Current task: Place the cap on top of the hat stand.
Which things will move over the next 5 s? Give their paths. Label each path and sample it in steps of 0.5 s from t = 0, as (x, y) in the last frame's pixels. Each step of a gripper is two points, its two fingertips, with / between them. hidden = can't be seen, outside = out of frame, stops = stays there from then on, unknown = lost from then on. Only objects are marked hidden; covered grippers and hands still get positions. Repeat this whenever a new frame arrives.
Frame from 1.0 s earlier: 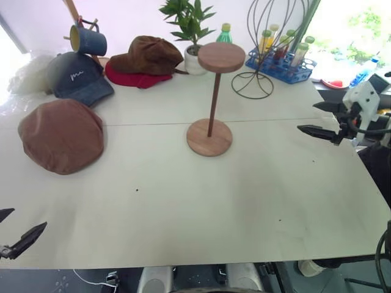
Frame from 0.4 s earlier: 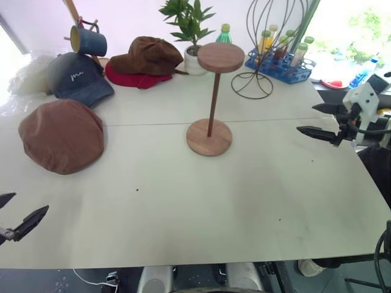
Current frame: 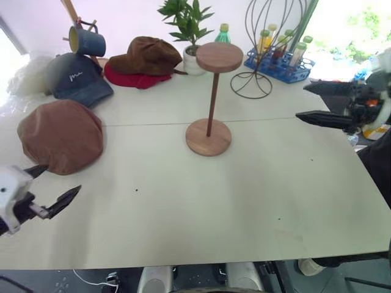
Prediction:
brown flat cap: (62, 136) (62, 136) (65, 132) (73, 95) (81, 47) (90, 0) (173, 25) (226, 57) (238, 65) (238, 66) (233, 65)
left gripper: (49, 165)/(81, 185) (66, 157)/(91, 182) (70, 143)/(84, 162) (71, 99)/(81, 114) (74, 50)/(81, 59) (76, 0)/(81, 3) (145, 29)/(147, 33) (194, 64)/(193, 70) (191, 60)/(200, 98) (156, 64)/(170, 106) (129, 73)/(141, 106)
right gripper: (303, 88)/(295, 115) (261, 114)/(265, 156) (255, 103)/(255, 145) (259, 98)/(258, 139) (266, 92)/(263, 131) (273, 87)/(268, 123) (307, 68)/(299, 99) (323, 61)/(313, 90) (319, 67)/(306, 96) (286, 94)/(271, 132) (255, 88)/(240, 131)

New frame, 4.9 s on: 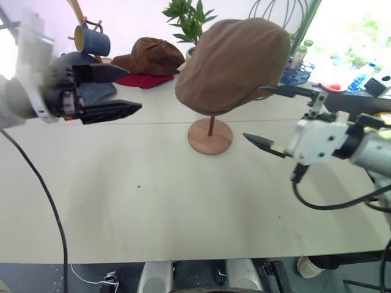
brown flat cap: (233, 65) (230, 67) (226, 69) (221, 72) (217, 71) (213, 78) (210, 81) (209, 81) (210, 73) (211, 72) (210, 79)
left gripper: (129, 72)/(142, 106) (128, 75)/(136, 106) (126, 78)/(131, 107) (125, 79)/(128, 108) (124, 80)/(129, 108) (122, 80)/(128, 108) (123, 80)/(129, 108) (135, 77)/(139, 105) (135, 77)/(140, 105) (132, 76)/(138, 103) (130, 75)/(136, 103)
right gripper: (258, 89)/(243, 134) (240, 88)/(231, 118) (222, 88)/(220, 102) (213, 84)/(215, 90) (221, 78)/(223, 84) (227, 82)/(227, 91) (240, 61)/(229, 96) (243, 72)/(226, 104) (245, 74)/(232, 93) (245, 77)/(233, 94) (239, 88)/(222, 115)

